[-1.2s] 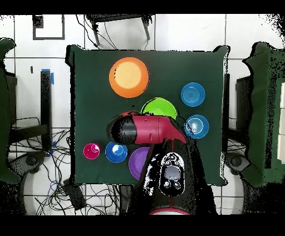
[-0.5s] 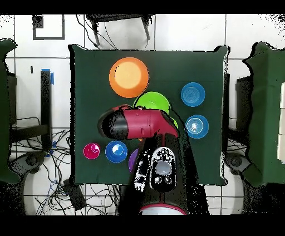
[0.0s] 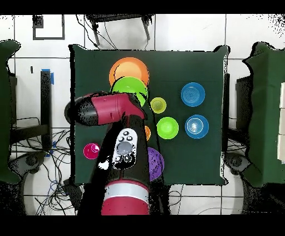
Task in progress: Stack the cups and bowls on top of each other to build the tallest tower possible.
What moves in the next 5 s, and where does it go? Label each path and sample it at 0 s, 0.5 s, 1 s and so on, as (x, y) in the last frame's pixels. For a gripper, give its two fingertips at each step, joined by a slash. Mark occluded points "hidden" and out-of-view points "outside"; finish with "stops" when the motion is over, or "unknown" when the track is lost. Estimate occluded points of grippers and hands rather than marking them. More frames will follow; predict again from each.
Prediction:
large green bowl: (129, 94) (127, 78) (127, 72) (120, 77) (117, 79) (120, 80) (123, 77) (127, 72) (129, 68) (127, 66) (126, 65)
gripper: (112, 95)/(112, 95) (112, 77)/(112, 77) (113, 75)/(113, 75) (103, 80)/(103, 80) (103, 81)/(103, 81) (107, 82)/(107, 82) (108, 78)/(108, 78) (113, 70)/(113, 70) (114, 67)/(114, 67) stops

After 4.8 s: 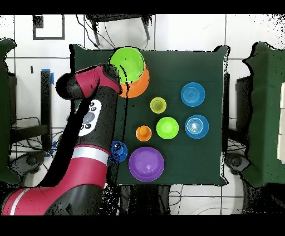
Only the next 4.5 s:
large green bowl: (126, 65) (126, 65) (127, 67) (128, 70) (128, 71) stops
gripper: (112, 68)/(112, 68) (112, 68)/(112, 68) (112, 68)/(112, 68) (112, 68)/(112, 68) (113, 69)/(113, 69) (113, 71)/(113, 71) (112, 72)/(113, 72) (108, 71)/(116, 70) (107, 68)/(115, 67) (106, 72)/(115, 71)

